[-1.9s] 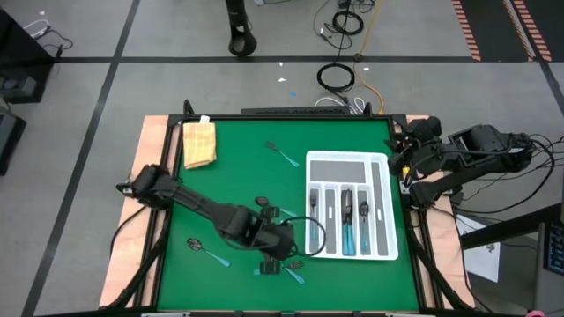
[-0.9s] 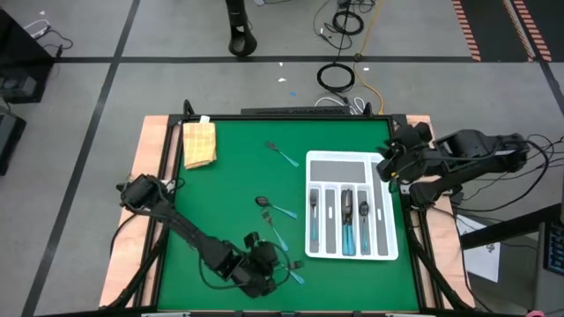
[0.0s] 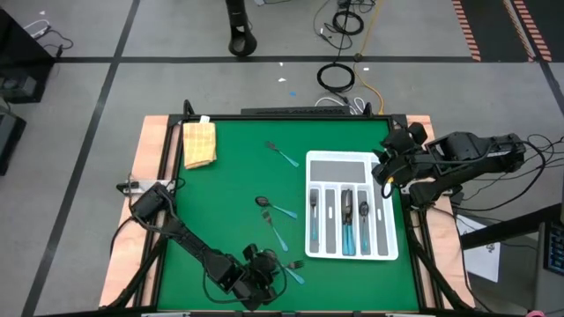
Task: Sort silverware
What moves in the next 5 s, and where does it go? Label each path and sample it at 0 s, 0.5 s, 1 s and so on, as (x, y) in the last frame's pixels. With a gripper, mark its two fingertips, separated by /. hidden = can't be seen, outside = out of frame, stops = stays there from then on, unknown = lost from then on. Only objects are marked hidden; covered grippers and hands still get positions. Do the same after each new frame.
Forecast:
large fork with teal handle: (279, 269) (280, 269) (284, 262) (300, 231) (317, 207) (315, 212) stops
robot's left gripper: (276, 269)/(278, 274) (276, 269)/(277, 271) (282, 272)/(282, 272) (305, 225)/(305, 225) (319, 211)/(319, 211) (314, 213)/(314, 213) (313, 213)/(315, 213) (314, 216)/(319, 215) (291, 200)/(297, 205) (279, 194)/(280, 202) (277, 201)/(276, 209)

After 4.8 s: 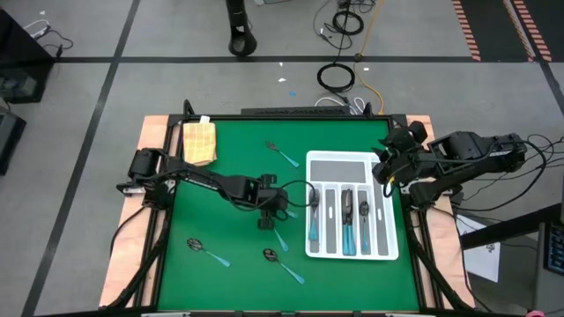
spoon with teal handle: (276, 207) (275, 205) (277, 201) (288, 182) (308, 153) (322, 164) (346, 166) (335, 148) (338, 147) stops
robot's left gripper: (279, 200)/(278, 207) (273, 203)/(271, 210) (271, 203)/(271, 203) (283, 185)/(284, 186) (311, 158)/(311, 158) (326, 168)/(326, 169) (340, 165)/(340, 166) (332, 146)/(333, 146) (337, 146)/(338, 147) (339, 144)/(340, 145) (341, 147)/(343, 149)
robot's right gripper: (372, 148)/(377, 142) (372, 148)/(377, 142) (371, 148)/(377, 142) (371, 148)/(377, 142) (365, 148)/(371, 143) (363, 159)/(368, 153) (371, 168)/(374, 162) (370, 152)/(376, 144) (356, 143)/(364, 132) (343, 138)/(349, 132) (344, 138)/(344, 138)

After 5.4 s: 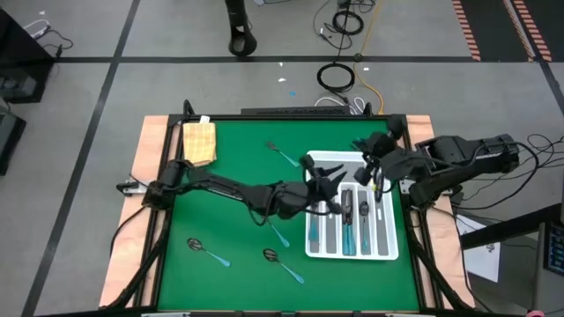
spoon with teal handle: (355, 147) (359, 176) (363, 205) (365, 222) (364, 222) (364, 223) (364, 223) (364, 223) (364, 223) (364, 223) (364, 216)
spoon with teal handle: (285, 266) (285, 266) (285, 266) (285, 266) (285, 266) (285, 266) (285, 266) (285, 266) (285, 266) (285, 266) (292, 242)
robot's left gripper: (345, 166)/(348, 171) (326, 171)/(330, 177) (323, 172)/(327, 178) (323, 172)/(326, 177) (323, 172)/(327, 178) (310, 192)/(312, 197) (286, 247)/(285, 253) (283, 255)/(281, 261) (282, 263)/(280, 268) (281, 262)/(280, 263) (293, 245)/(293, 246)
robot's right gripper: (352, 141)/(352, 141) (360, 185)/(360, 185) (357, 213)/(357, 213) (362, 227)/(362, 227) (370, 236)/(371, 231) (371, 247)/(373, 235) (370, 241)/(374, 229) (370, 241)/(374, 229) (371, 239)/(375, 227) (372, 239)/(376, 227) (367, 236)/(373, 225)

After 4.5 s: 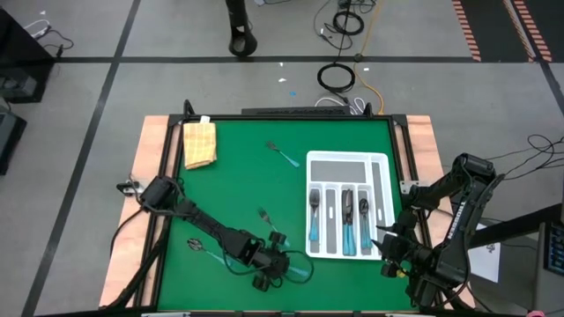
large fork with teal handle: (314, 215) (315, 204) (316, 194) (316, 188) stops
spoon with teal handle: (364, 223) (364, 216) (364, 210) (364, 206) (364, 206) (364, 206) (364, 206) hidden hidden hidden hidden
spoon with teal handle: (285, 266) (292, 242) (300, 217) (308, 195) (313, 195) (316, 195) (317, 195) (327, 194) (347, 197) (359, 201) (369, 205)
white cutlery tray: (350, 205) (351, 197) (353, 190) (353, 185) stops
robot's left gripper: (281, 262)/(280, 263) (293, 245)/(293, 246) (294, 238)/(294, 239) (308, 197)/(308, 197) (307, 198)/(307, 199) (315, 197)/(315, 197) (317, 197)/(317, 198) (315, 214)/(318, 225) (300, 218)/(302, 231) (296, 213)/(300, 226) (292, 209)/(297, 221)
robot's right gripper: (372, 239)/(376, 227) (367, 236)/(373, 225) (364, 240)/(370, 229) (348, 226)/(354, 218) (337, 188)/(343, 184) (325, 191)/(332, 187) (322, 187)/(322, 187) (324, 186)/(324, 186) (345, 192)/(345, 192) (356, 202)/(356, 202) (364, 215)/(364, 215)

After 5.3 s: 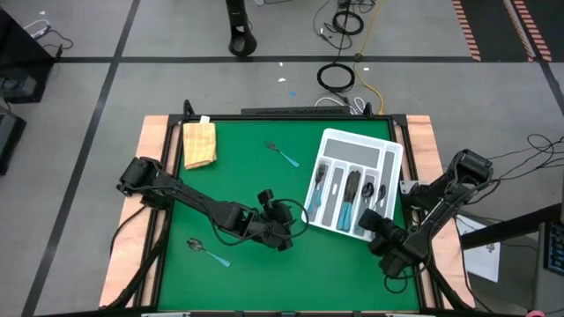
large fork with teal handle: (316, 188) (315, 187) (313, 185) (310, 181) stops
spoon with teal handle: (364, 206) (363, 204) (360, 201) (356, 198) stops
spoon with teal handle: (375, 208) (371, 209) (368, 207) (364, 203) (363, 206) stops
white cutlery tray: (353, 185) (352, 184) (349, 181) (346, 178) stops
robot's right gripper: (367, 217)/(367, 217) (362, 224)/(362, 224) (359, 214)/(359, 214) (355, 213)/(355, 213) (357, 214)/(355, 212) (357, 213)/(352, 209) (358, 211)/(354, 206) (376, 215)/(378, 211) (372, 219)/(372, 219) (374, 207)/(374, 207) (376, 200)/(376, 200)

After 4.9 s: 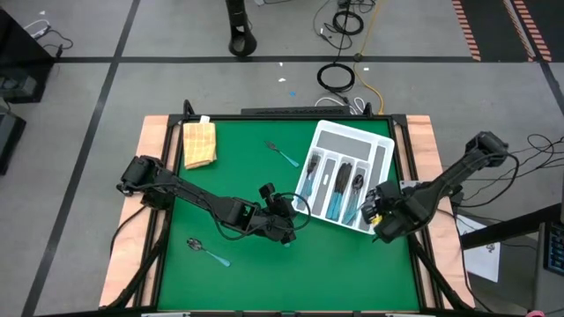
robot's right gripper: (376, 201)/(376, 201) (376, 199)/(376, 199) (379, 200)/(379, 200) (378, 202)/(378, 202) (368, 196)/(368, 196) (363, 208)/(366, 207) (370, 208)/(374, 201) (368, 212)/(371, 202) (365, 214)/(366, 205) (368, 211)/(368, 210) (355, 188)/(355, 188)

